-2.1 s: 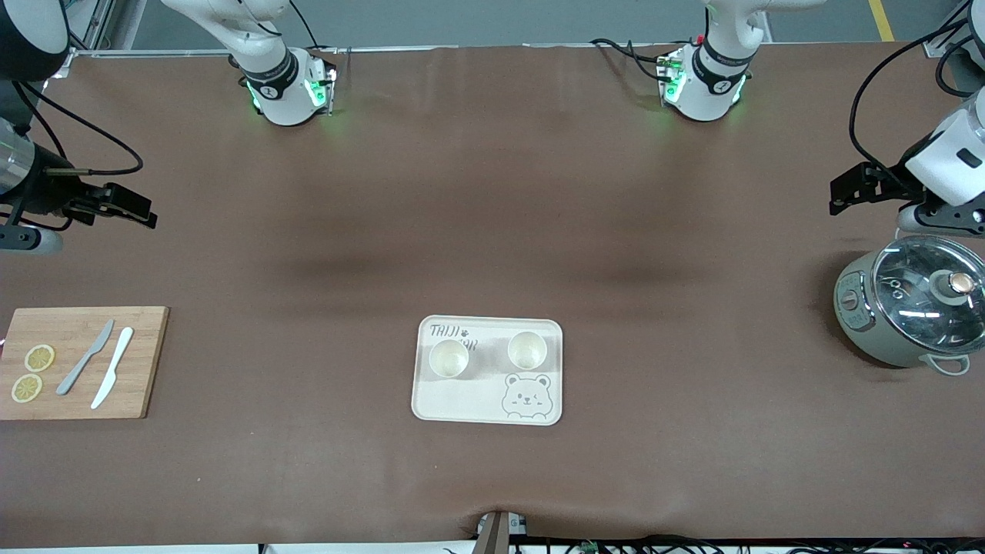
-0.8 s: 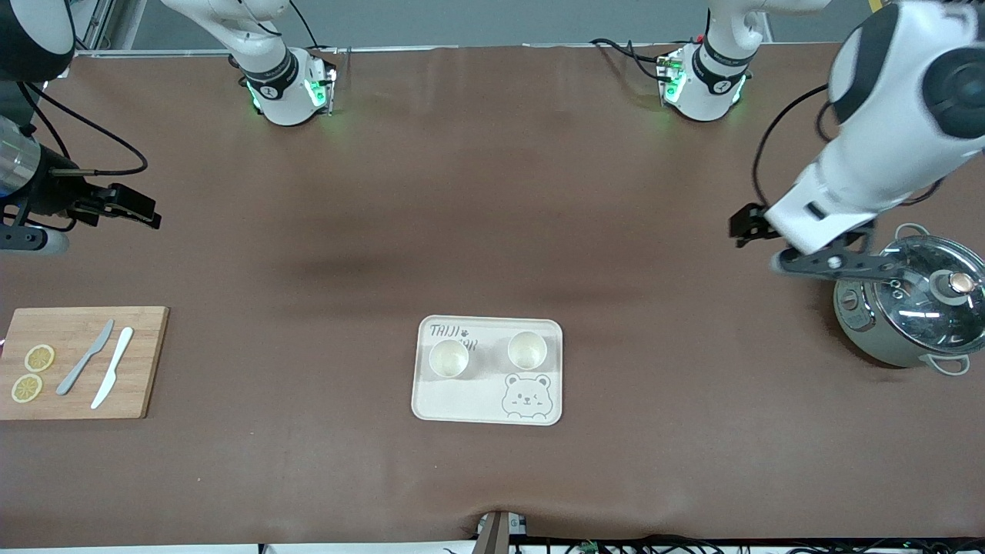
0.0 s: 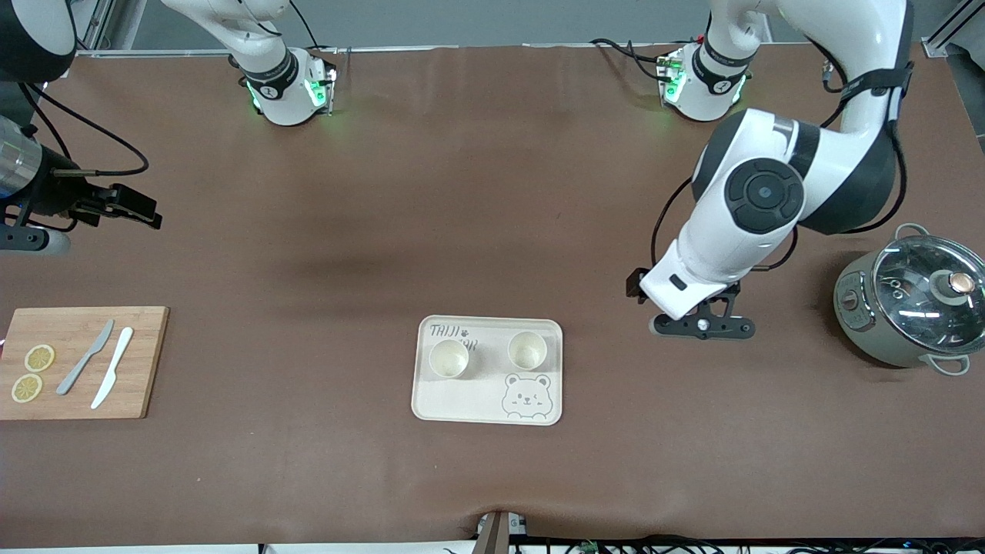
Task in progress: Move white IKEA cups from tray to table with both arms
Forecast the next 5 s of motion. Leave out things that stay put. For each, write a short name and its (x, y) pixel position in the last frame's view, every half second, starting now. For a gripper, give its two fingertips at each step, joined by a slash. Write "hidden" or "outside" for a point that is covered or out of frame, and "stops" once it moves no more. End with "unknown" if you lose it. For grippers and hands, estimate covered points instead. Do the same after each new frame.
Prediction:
robot's left gripper: (642, 298)/(697, 301) (598, 317)/(650, 321) (567, 330)/(614, 336) (542, 323)/(587, 327) (532, 331)/(577, 336) (530, 340)/(574, 345) (534, 342)/(577, 346) (536, 348)/(579, 352) (529, 351)/(572, 355) (525, 350)/(568, 354) (532, 352)/(556, 353)

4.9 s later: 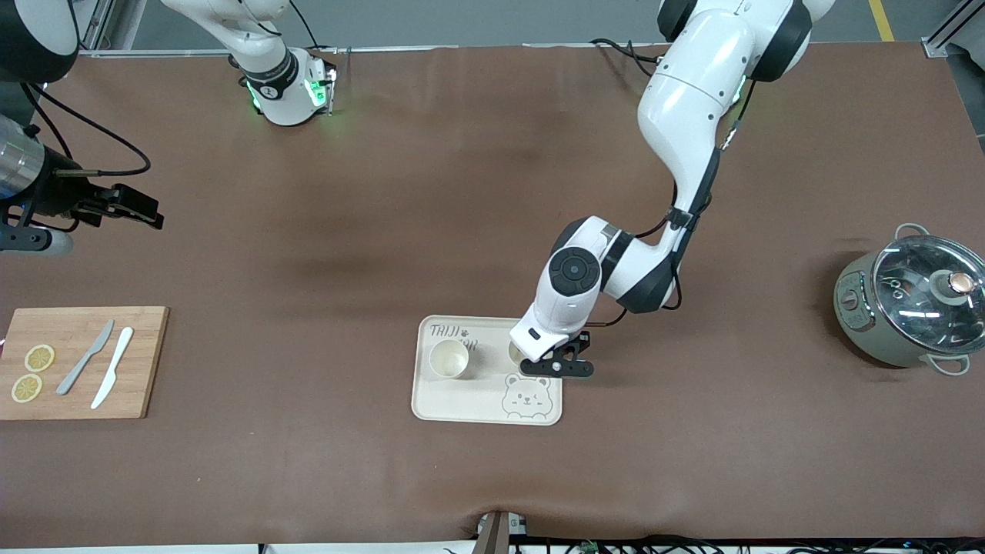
white cup: (528, 351) (528, 351) (528, 351) (539, 339) (584, 317) (650, 299) (695, 287) (725, 275) (731, 267) (736, 262) (737, 262)
robot's left gripper: (531, 352)/(559, 354) (541, 353)/(543, 353) (541, 353)/(543, 353) (548, 350)/(550, 350) (604, 319)/(606, 319) (666, 301)/(668, 301) (717, 292)/(718, 293) (748, 280)/(749, 281) (744, 275)/(745, 276) (752, 270)/(754, 270) (752, 269)/(754, 269)
robot's right gripper: (103, 221)/(160, 223) (103, 221)/(160, 223) (103, 221)/(160, 223) (103, 221)/(160, 223) (105, 221)/(161, 223) (106, 222)/(162, 223) (145, 222)/(201, 228) (261, 245)/(309, 263) (331, 291)/(368, 318) (354, 321)/(388, 349) (369, 334)/(407, 357)

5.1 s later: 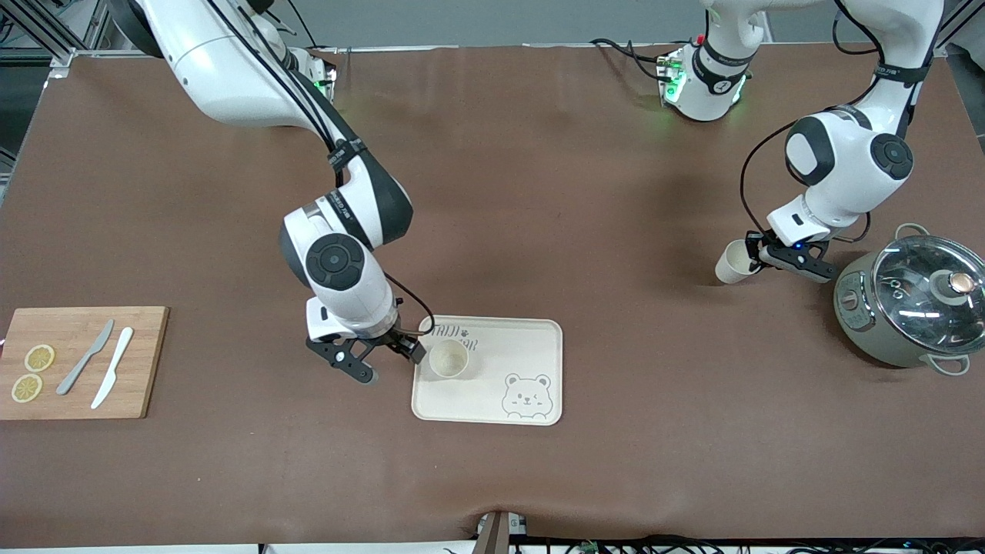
white cup: (448, 357) (448, 357) (448, 357) (448, 357) (448, 357) (448, 357) (448, 357) (446, 356) (445, 356) (443, 353) (422, 337)
robot's left gripper: (752, 269)/(754, 269) (751, 270)/(753, 271) (750, 270)/(751, 270) (749, 269)/(750, 270) (749, 269)/(750, 270) (739, 265)/(761, 273) (739, 265)/(763, 274) (745, 266)/(772, 277) (752, 244)/(780, 255) (763, 244)/(801, 256) (787, 263)/(835, 275)
robot's right gripper: (373, 333)/(411, 356) (388, 328)/(424, 352) (405, 328)/(438, 354) (409, 331)/(441, 357) (410, 334)/(442, 359) (412, 335)/(443, 360) (422, 343)/(437, 356) (428, 346)/(435, 351) (434, 348)/(435, 349) (432, 348)/(433, 349) (413, 330)/(414, 330)

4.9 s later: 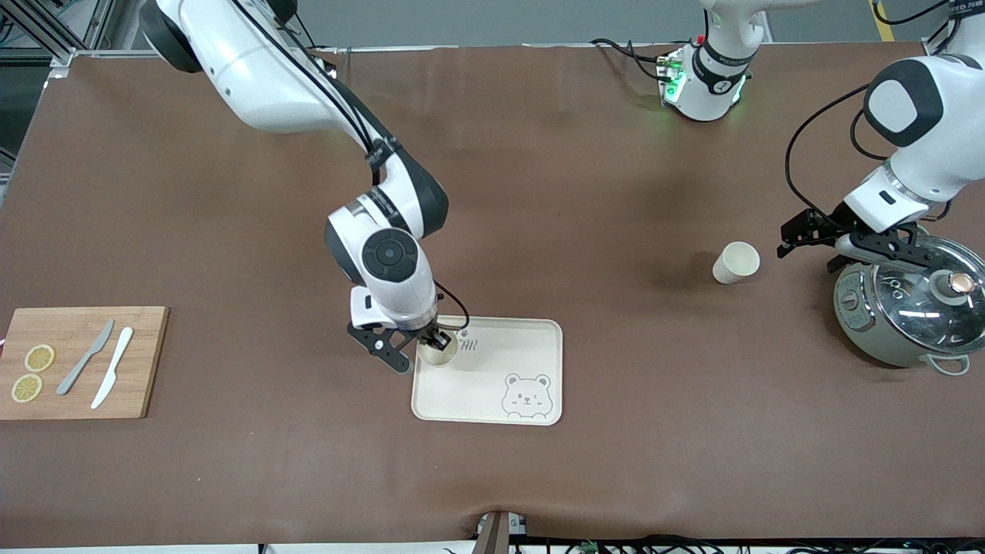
white cup: (439, 346) (373, 311) (304, 298) (236, 285) (217, 290) (222, 305) (236, 323) (242, 330) (244, 333) stops
robot's left gripper: (781, 255)/(827, 268) (803, 285)/(854, 294) (806, 303)/(860, 309) (819, 278)/(879, 283) (814, 248)/(877, 252) (821, 216)/(888, 220) (804, 196)/(873, 201) (804, 199)/(872, 205) (799, 221)/(864, 227) (795, 229)/(858, 234) (793, 232)/(855, 238)
robot's right gripper: (423, 337)/(424, 338) (354, 306)/(356, 306) (262, 291)/(264, 291) (203, 285)/(205, 285) (182, 291)/(184, 291) (203, 309)/(204, 309) (219, 326)/(221, 326) (226, 333)/(227, 333) (228, 336)/(229, 336) (227, 337)/(231, 337) (209, 340)/(238, 338)

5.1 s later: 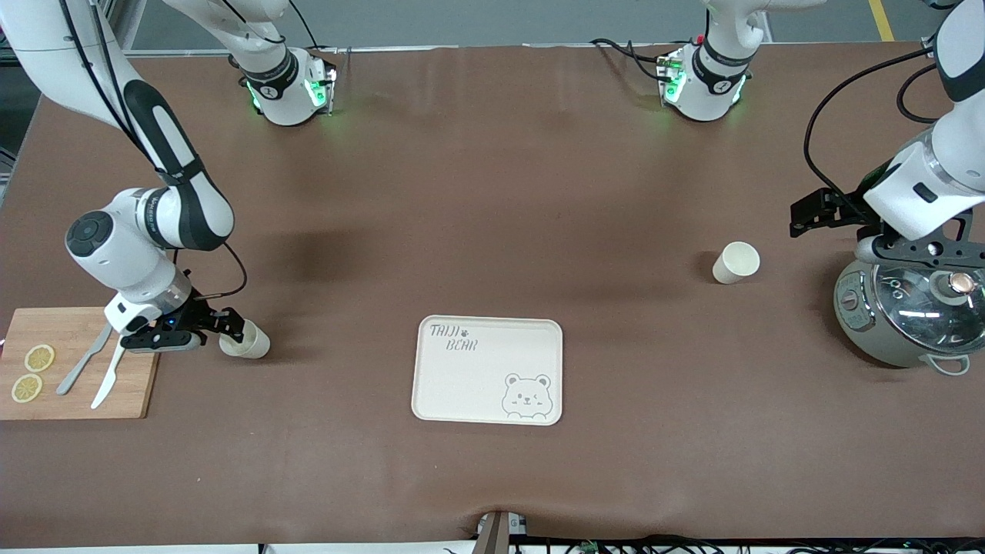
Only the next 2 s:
robot's right gripper: (204, 342)/(238, 339) (174, 325)/(218, 321) (111, 255)/(164, 251) (107, 211)/(164, 213) (95, 195)/(156, 195)

